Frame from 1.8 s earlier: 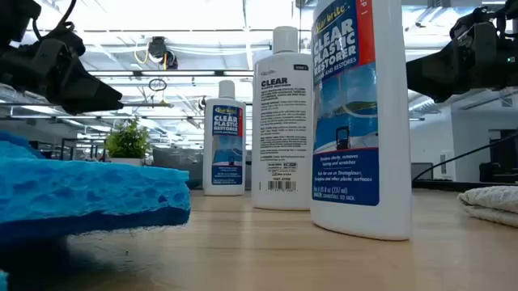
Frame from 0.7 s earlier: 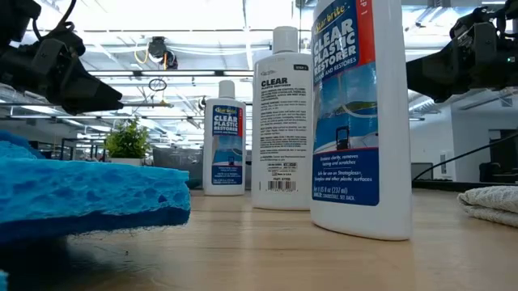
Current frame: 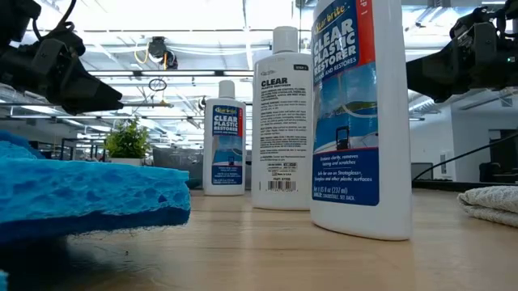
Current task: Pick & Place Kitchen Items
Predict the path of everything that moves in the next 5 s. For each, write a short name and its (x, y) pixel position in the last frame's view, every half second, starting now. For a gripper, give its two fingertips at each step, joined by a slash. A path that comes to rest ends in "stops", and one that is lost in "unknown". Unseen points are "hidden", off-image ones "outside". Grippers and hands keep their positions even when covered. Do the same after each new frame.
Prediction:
robot's left gripper: (124, 106)/(122, 96) (124, 106)/(122, 96) (124, 106)/(122, 96) (124, 106)/(122, 96) (129, 88)/(127, 78) (131, 77)/(129, 60) (125, 102)/(131, 85) (118, 161)/(132, 148) (120, 191)/(135, 178) (120, 191)/(122, 190) (139, 131)/(140, 131)

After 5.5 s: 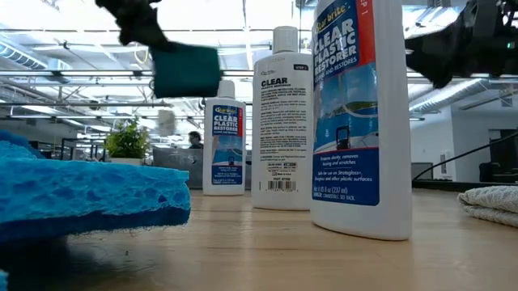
green scouring pad: (186, 71) (243, 68) (266, 75) (270, 79) (280, 83) hidden hidden hidden hidden hidden hidden
robot's left gripper: (175, 52)/(175, 52) (230, 52)/(230, 52) (259, 59)/(259, 59) (257, 60)/(257, 60) (254, 60)/(255, 58) (220, 50)/(225, 48) (210, 62)/(215, 60) (212, 58)/(218, 56) (212, 60)/(217, 57) stops
robot's right gripper: (395, 72)/(393, 81) (372, 36)/(375, 46) (293, 24)/(293, 35) (271, 69)/(271, 79) (277, 75)/(277, 75) (315, 118)/(315, 118) (310, 141)/(310, 141) (320, 157)/(320, 157) (322, 159)/(332, 160) (323, 152)/(339, 150) (338, 105)/(353, 105)

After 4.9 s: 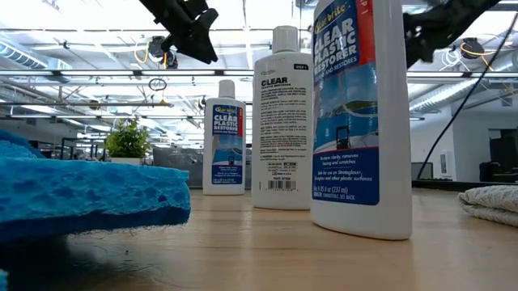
yellow cloth: hidden hidden hidden hidden hidden hidden hidden (66, 91) (131, 71) (151, 83) (171, 94)
robot's left gripper: (210, 62)/(216, 59) (208, 70)/(213, 67) (98, 97)/(97, 85) outside outside outside outside (41, 39)/(40, 39) (111, 28)/(111, 28) (151, 58)/(151, 58) (161, 61)/(160, 61)
robot's right gripper: (335, 115)/(350, 114) (342, 74)/(354, 79) (339, 74)/(349, 80) (331, 59)/(334, 74) (332, 49)/(332, 64) (332, 49)/(332, 65) (332, 50)/(332, 65) (332, 49)/(332, 65) (319, 26)/(320, 45) (247, 11)/(250, 28) (195, 36)/(200, 52)

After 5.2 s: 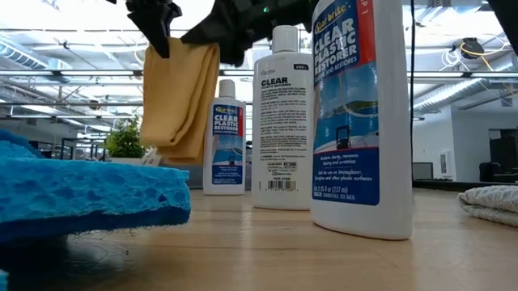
yellow cloth: (179, 99) (185, 95) (202, 72) (241, 48) (287, 73) hidden hidden hidden hidden hidden hidden
robot's left gripper: (170, 58)/(169, 58) (177, 56)/(176, 56) (184, 30)/(183, 29) outside outside (174, 32)/(175, 32) (171, 63)/(172, 62) stops
robot's right gripper: (187, 51)/(193, 66) (187, 60)/(190, 67) (214, 43)/(214, 43) (260, 28)/(260, 28) (289, 53)/(289, 53) (355, 73)/(355, 73) (316, 107)/(316, 107) (330, 142)/(330, 142) (357, 162)/(357, 162) (349, 157)/(360, 154) (346, 87)/(354, 98)

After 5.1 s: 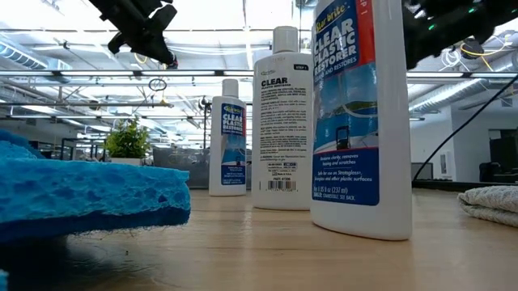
white folded towel: (494, 205) (494, 205) (494, 205) (487, 189) (478, 169) hidden hidden hidden hidden hidden hidden
robot's right gripper: (354, 70)/(355, 89) (466, 112)/(440, 142) outside/(493, 219) outside (506, 200)/(505, 201) (412, 77)/(412, 77) (364, 82)/(364, 82) (329, 80)/(329, 80) (309, 101)/(309, 101) (352, 140)/(352, 140) (365, 162)/(366, 162)

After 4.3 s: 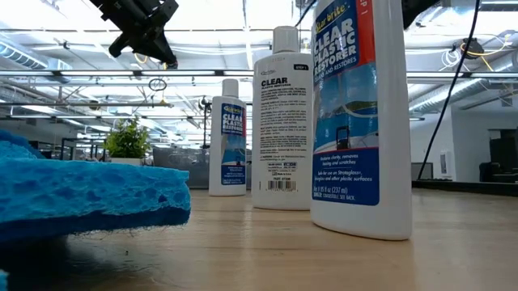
robot's left gripper: (174, 61)/(176, 60) (174, 61)/(176, 60) (174, 61)/(176, 60) (174, 61)/(176, 60) (174, 61)/(176, 60) (174, 61)/(176, 60) (174, 61)/(176, 60) (174, 61)/(176, 60) (174, 61)/(176, 60) (185, 44)/(186, 43) (187, 43)/(189, 42)
robot's right gripper: (335, 128)/(335, 128) (365, 155)/(365, 155) (359, 161)/(365, 159) (360, 115)/(365, 121) (470, 118)/(458, 141) outside outside outside (396, 68)/(396, 68) (323, 66)/(323, 66) (346, 89)/(346, 89)

